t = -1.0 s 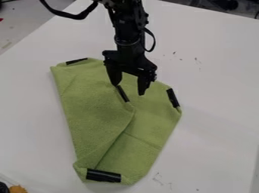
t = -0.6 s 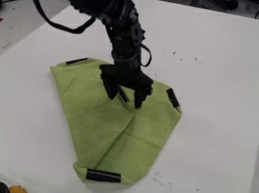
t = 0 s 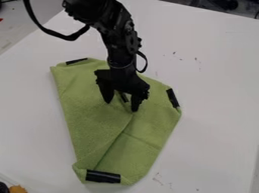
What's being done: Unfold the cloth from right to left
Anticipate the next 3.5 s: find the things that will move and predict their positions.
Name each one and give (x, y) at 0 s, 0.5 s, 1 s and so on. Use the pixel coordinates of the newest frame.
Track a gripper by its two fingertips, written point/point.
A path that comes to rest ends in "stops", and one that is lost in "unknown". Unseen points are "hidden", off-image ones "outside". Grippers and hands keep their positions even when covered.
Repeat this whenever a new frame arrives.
green cloth with black taped corners: (114, 117) (114, 116) (113, 115) (113, 113) (113, 112) (111, 112) (98, 118) (89, 120)
black robot gripper: (108, 103)/(134, 112) (110, 93)/(134, 102) (114, 97)/(130, 102) (112, 99)/(121, 102) (83, 97)/(91, 99) (55, 99)/(62, 101) (27, 117)/(35, 118) (6, 125)/(14, 126)

